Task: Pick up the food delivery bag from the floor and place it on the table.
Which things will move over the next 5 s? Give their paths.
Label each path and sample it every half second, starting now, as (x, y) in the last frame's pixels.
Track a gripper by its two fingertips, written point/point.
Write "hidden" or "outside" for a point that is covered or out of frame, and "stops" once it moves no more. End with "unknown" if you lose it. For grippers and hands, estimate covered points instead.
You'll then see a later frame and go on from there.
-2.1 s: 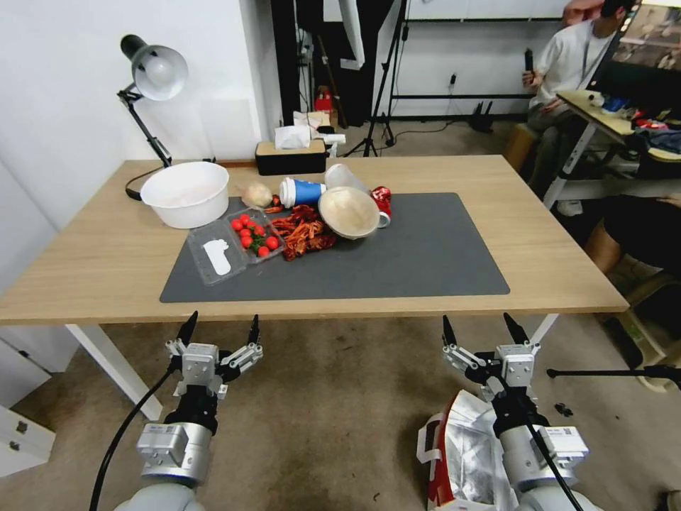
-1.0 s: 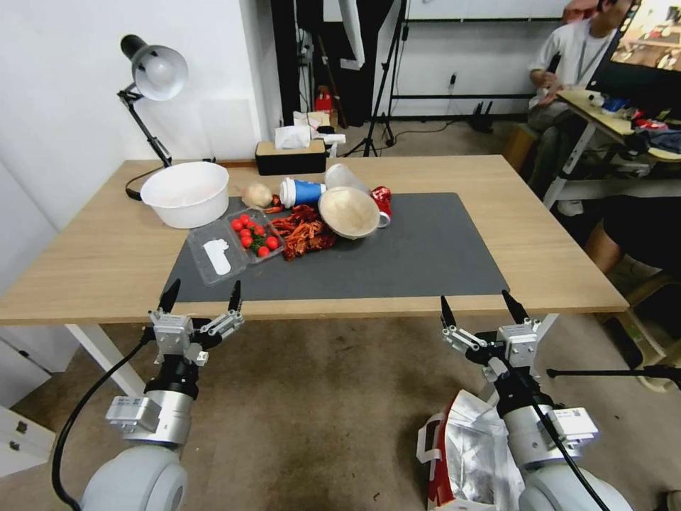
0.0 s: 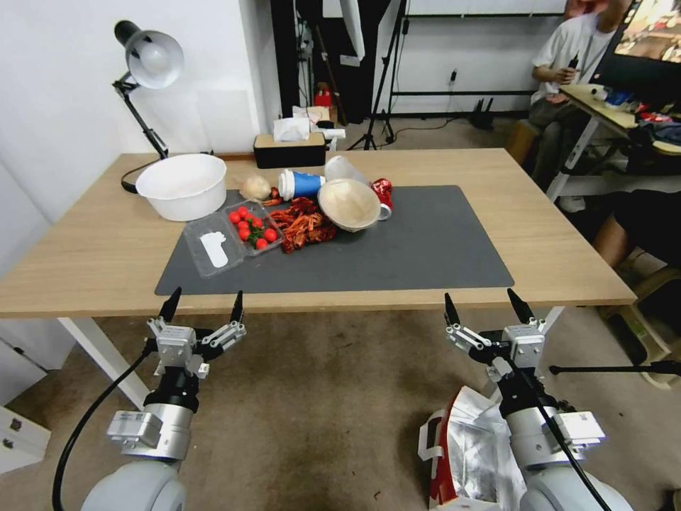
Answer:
red and white delivery bag: (481, 460) (484, 456) (486, 453) (488, 451) (491, 448) (494, 446) (497, 444) (500, 442) (504, 441) (507, 439) (512, 438)

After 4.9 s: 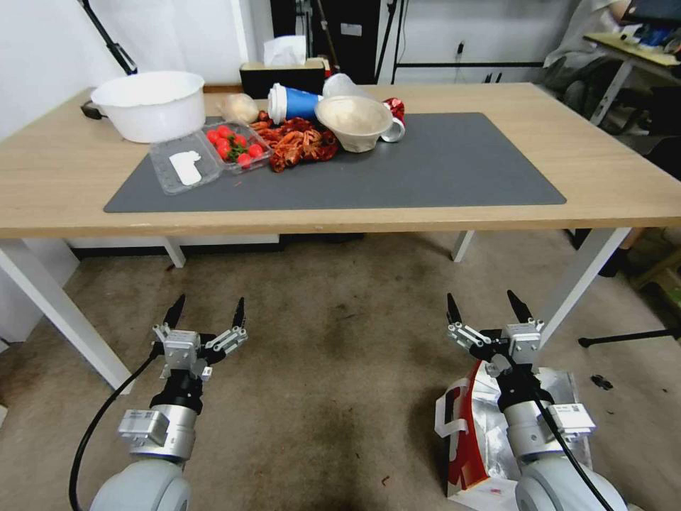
red and white delivery bag: (511, 439) (515, 438) (519, 437) (524, 435) (529, 433) (533, 430) (538, 426) stops
robot's left gripper: (187, 295)/(243, 298) (187, 296)/(243, 299) (188, 298)/(244, 301) (187, 299)/(243, 301) (186, 298)/(242, 301) (186, 299)/(242, 301) (187, 298)/(243, 300) (190, 297)/(245, 300) (188, 301)/(243, 303) (189, 313)/(241, 311) (195, 317)/(246, 314)
robot's right gripper: (508, 292)/(451, 295) (509, 291)/(450, 294) (509, 290)/(450, 293) (506, 292)/(449, 296) (506, 293)/(449, 297) (507, 294)/(449, 298) (505, 295)/(449, 299) (512, 292)/(455, 295) (546, 291)/(486, 298) (597, 308)/(534, 315) (634, 337)/(571, 341)

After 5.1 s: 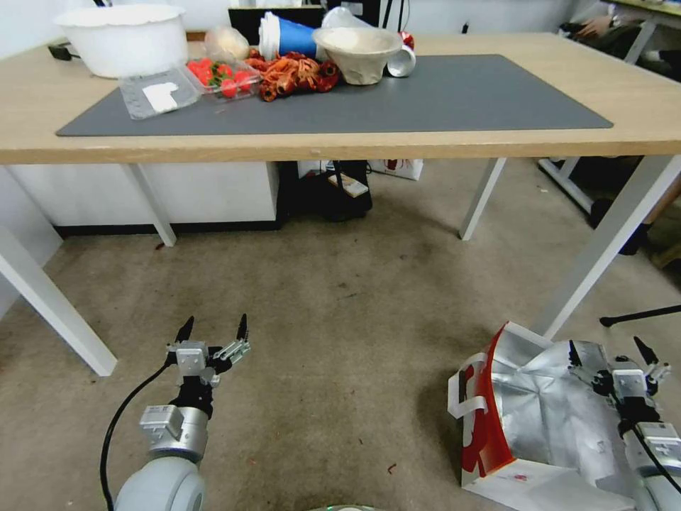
red and white delivery bag: (538, 426) (538, 426) (540, 426) (538, 425) (534, 422) (525, 416) (517, 419) (504, 408) (479, 398) (463, 401) (449, 412)
robot's left gripper: (195, 317)/(246, 315) (192, 318)/(243, 316) (189, 318)/(241, 316) (187, 314)/(239, 312) (187, 314)/(239, 312) (187, 314)/(239, 312) (183, 315)/(235, 311) (181, 314)/(234, 311) (181, 302)/(233, 299) stops
robot's right gripper: (636, 339)/(573, 343) (631, 351)/(572, 352) (614, 358)/(567, 358) (595, 359)/(578, 358) (585, 359)/(585, 359) (573, 348)/(573, 348) (542, 325)/(542, 325) (512, 296)/(512, 296) (487, 280)/(487, 280) (480, 275)/(480, 276) (477, 275)/(477, 275)

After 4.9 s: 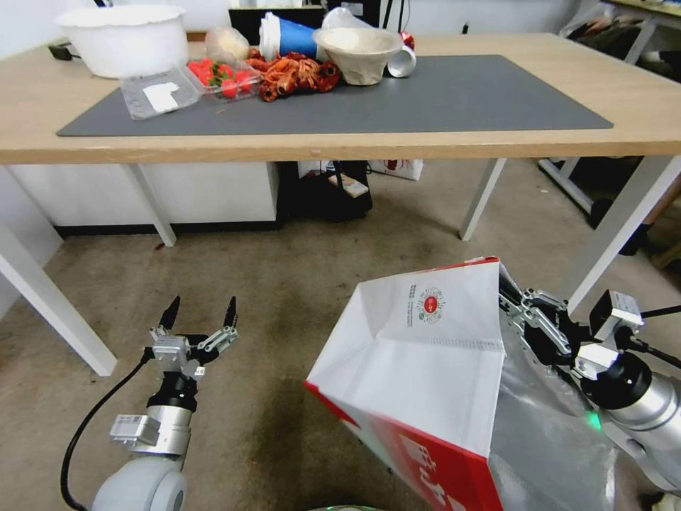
red and white delivery bag: (449, 410) (451, 421) (452, 433) (456, 439) (457, 443) (456, 445) (455, 449) stops
robot's left gripper: (181, 297)/(235, 297) (180, 300)/(234, 302) (176, 301)/(232, 302) (172, 303)/(230, 304) (168, 302)/(228, 304) stops
robot's right gripper: (478, 272)/(478, 272) (481, 286)/(481, 287) (485, 292)/(485, 292) (486, 297)/(486, 297) (488, 299)/(488, 300) (488, 300)/(488, 300) (488, 300)/(488, 300) (484, 304)/(484, 305) (480, 306)/(480, 306) (485, 307)/(485, 307) (489, 305)/(489, 306)

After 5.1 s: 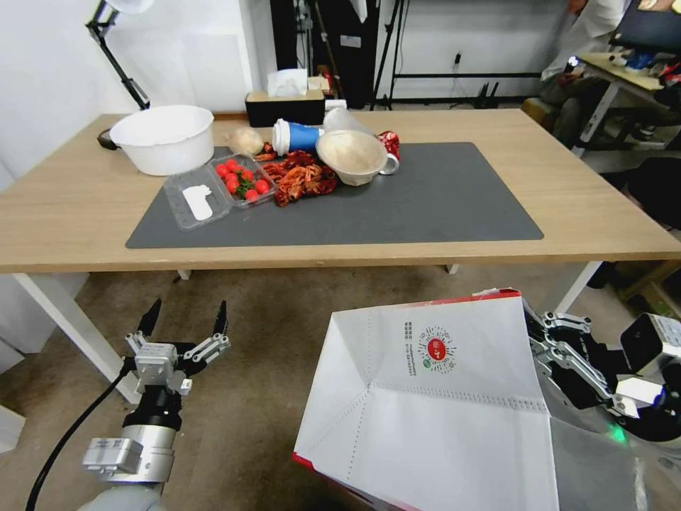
red and white delivery bag: (454, 451) (451, 452) (449, 450) (448, 449) (446, 447) (445, 446) (446, 415) (451, 370) (462, 305) (475, 246) (495, 205)
robot's right gripper: (489, 305)/(489, 306) (486, 307)/(486, 307) (484, 308)/(484, 308) (480, 310)/(480, 310) (480, 309)/(480, 309) (481, 305)/(481, 305) (489, 285)/(489, 285) (536, 214)/(536, 214) (570, 127)/(570, 127) (589, 74)/(589, 74) (630, 42)/(630, 42)

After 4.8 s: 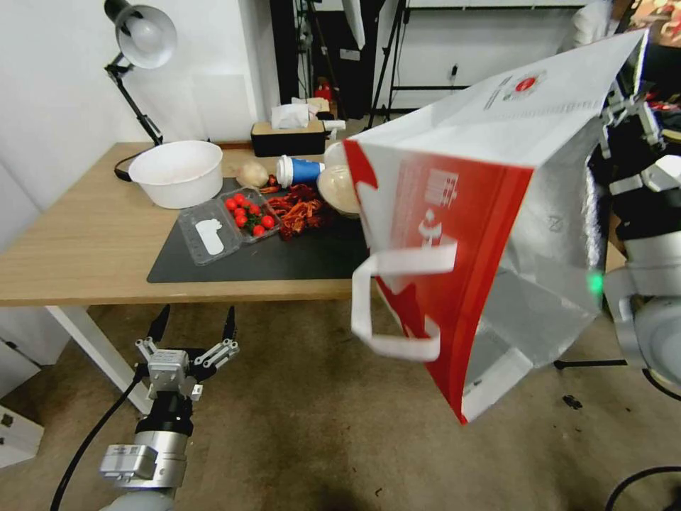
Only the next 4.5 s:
red and white delivery bag: (486, 216) (509, 188) (520, 181) (511, 162) (486, 160) stops
robot's left gripper: (172, 305)/(233, 307) (174, 307)/(236, 309) (178, 307)/(239, 310) (178, 306)/(240, 310) (179, 305)/(241, 309) (176, 305)/(239, 308) (174, 306)/(236, 310) (178, 314)/(238, 317) stops
robot's right gripper: (606, 53)/(606, 53) (644, 62)/(644, 62) (650, 75)/(650, 75) (644, 75)/(633, 65) (638, 90)/(608, 70) (610, 134)/(568, 127) (556, 215)/(506, 213) (539, 275)/(485, 278) (524, 296)/(474, 299) (525, 297)/(474, 301)

